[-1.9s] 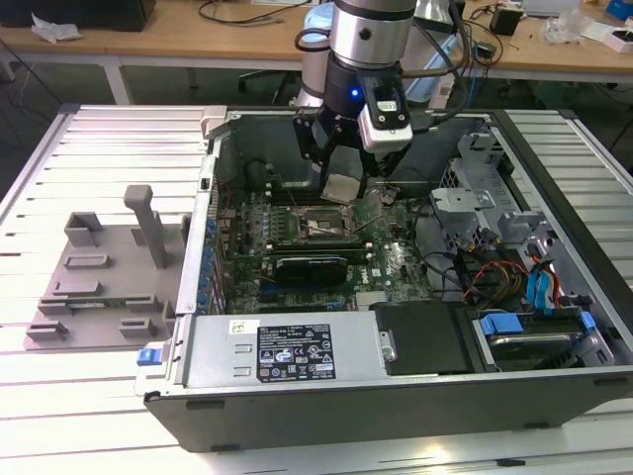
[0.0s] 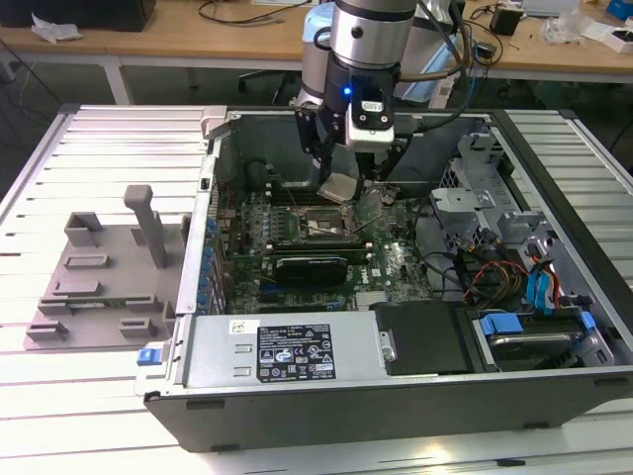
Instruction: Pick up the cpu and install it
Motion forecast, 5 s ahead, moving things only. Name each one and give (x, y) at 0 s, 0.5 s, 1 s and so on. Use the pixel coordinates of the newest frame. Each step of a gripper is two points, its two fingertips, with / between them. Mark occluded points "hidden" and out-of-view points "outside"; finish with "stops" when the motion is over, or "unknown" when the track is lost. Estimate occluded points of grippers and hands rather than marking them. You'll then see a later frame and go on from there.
gripper: (356, 198)/(326, 187) (355, 199)/(326, 186) (354, 199)/(326, 185) (353, 200)/(327, 184) (352, 201)/(327, 184) (351, 202)/(328, 184) (350, 202)/(328, 184) (348, 203)/(329, 183) (346, 204)/(330, 183) stops

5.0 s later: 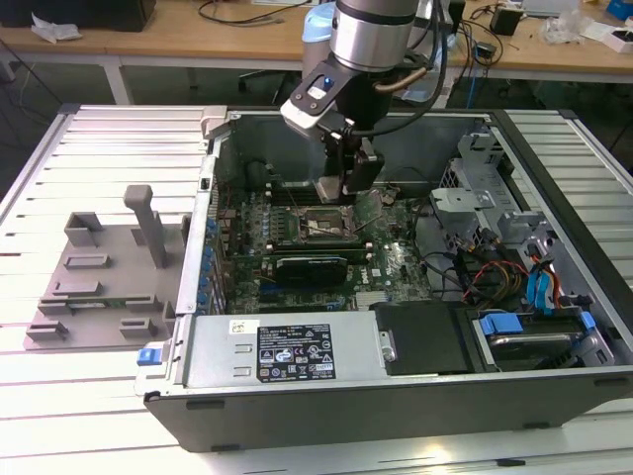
square silver CPU: (334, 189) (334, 189) (334, 189) (333, 189) (333, 194) (332, 198) (331, 201) (331, 204) (330, 206) stops
gripper: (343, 205)/(332, 183) (341, 206)/(333, 184) (340, 206)/(334, 184) (340, 206)/(334, 184) (339, 211)/(333, 189) (338, 214)/(332, 192) (337, 218)/(332, 196) (337, 220)/(331, 199) (335, 221)/(330, 201) stops

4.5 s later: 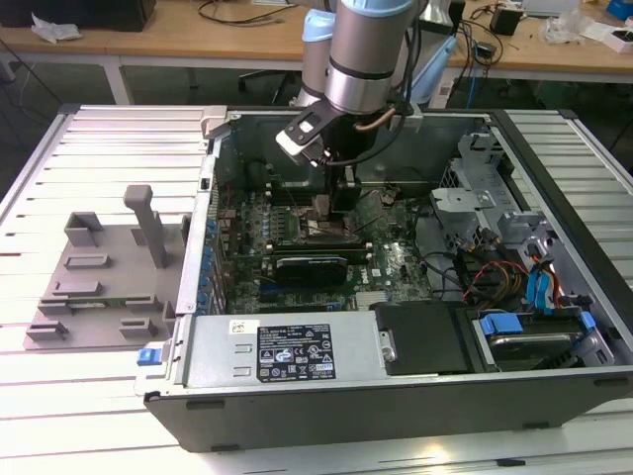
square silver CPU: (328, 207) (327, 210) (326, 213) (325, 216) (324, 218) stops
gripper: (333, 221)/(329, 201) (331, 224)/(327, 204) (328, 228)/(325, 208) (327, 232)/(325, 212) (327, 234)/(325, 214) (327, 236)/(324, 216) (327, 236)/(324, 216) (327, 237)/(324, 214) (327, 237)/(324, 214) (327, 236)/(324, 212) (328, 231)/(325, 207)

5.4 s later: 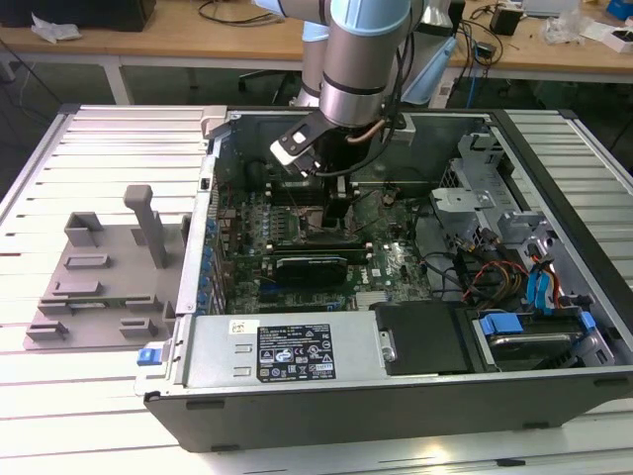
gripper: (328, 228)/(325, 206) (327, 225)/(325, 215) (325, 223)/(325, 222) (324, 222)/(324, 222) (324, 224)/(324, 223) (326, 224)/(326, 224) (330, 221)/(330, 220) (331, 208)/(331, 208) (334, 190)/(334, 190) (334, 184)/(334, 183) (334, 184)/(334, 183)

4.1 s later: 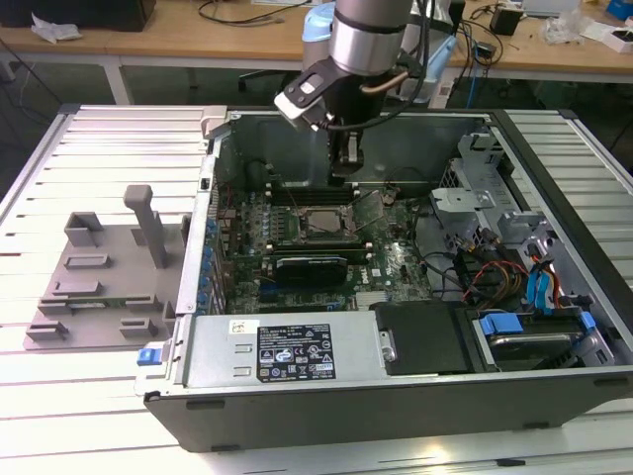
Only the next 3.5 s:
gripper: (334, 186)/(334, 186) (334, 184)/(334, 183) (334, 184)/(334, 183) (350, 183)/(350, 183) (380, 184)/(379, 184) (394, 190)/(394, 190) (394, 196)/(394, 195) (392, 202)/(392, 201)

